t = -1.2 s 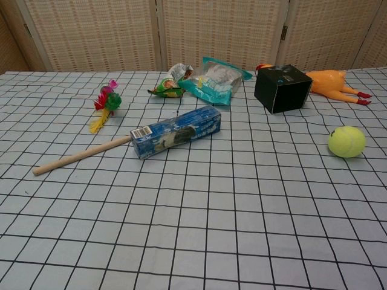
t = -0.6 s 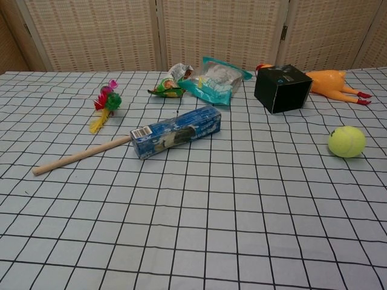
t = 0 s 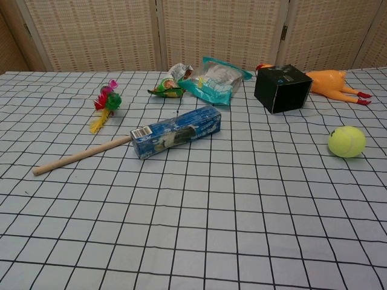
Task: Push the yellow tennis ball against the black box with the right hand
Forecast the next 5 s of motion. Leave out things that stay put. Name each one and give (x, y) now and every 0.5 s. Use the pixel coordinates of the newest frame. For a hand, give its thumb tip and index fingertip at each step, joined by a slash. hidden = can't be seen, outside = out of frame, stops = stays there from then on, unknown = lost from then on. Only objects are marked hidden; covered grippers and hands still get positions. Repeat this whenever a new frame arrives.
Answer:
yellow tennis ball: (346, 142) (346, 142) (346, 142) (344, 139) (340, 133) (335, 125) (331, 121) (325, 119) (317, 116) (311, 113) (305, 113)
five-fingered robot hand: outside outside (386, 169)/(380, 167) (375, 169)/(369, 167) (365, 166)/(360, 163) (362, 156)/(356, 154) (361, 148)/(355, 146) (357, 143)/(351, 141) (349, 139)/(343, 138) (341, 134)/(336, 133) (334, 132)/(329, 131)

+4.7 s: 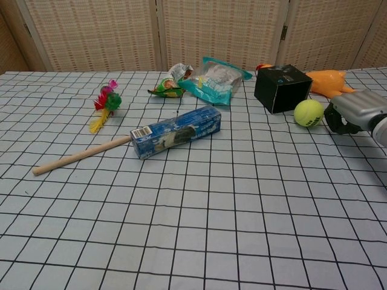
yellow tennis ball: (309, 113) (302, 113) (295, 113) (293, 113) (292, 110) (291, 107) (290, 107) (282, 102) (278, 94) stops
five-fingered robot hand: (339, 132)/(333, 130) (331, 132)/(326, 131) (320, 141)/(316, 140) (308, 143)/(303, 142) (304, 137)/(298, 135) (301, 127)/(296, 126) (306, 125)/(300, 124) (296, 132)/(288, 113) (295, 132)/(281, 92) (295, 129)/(281, 92) (329, 120)/(318, 91)

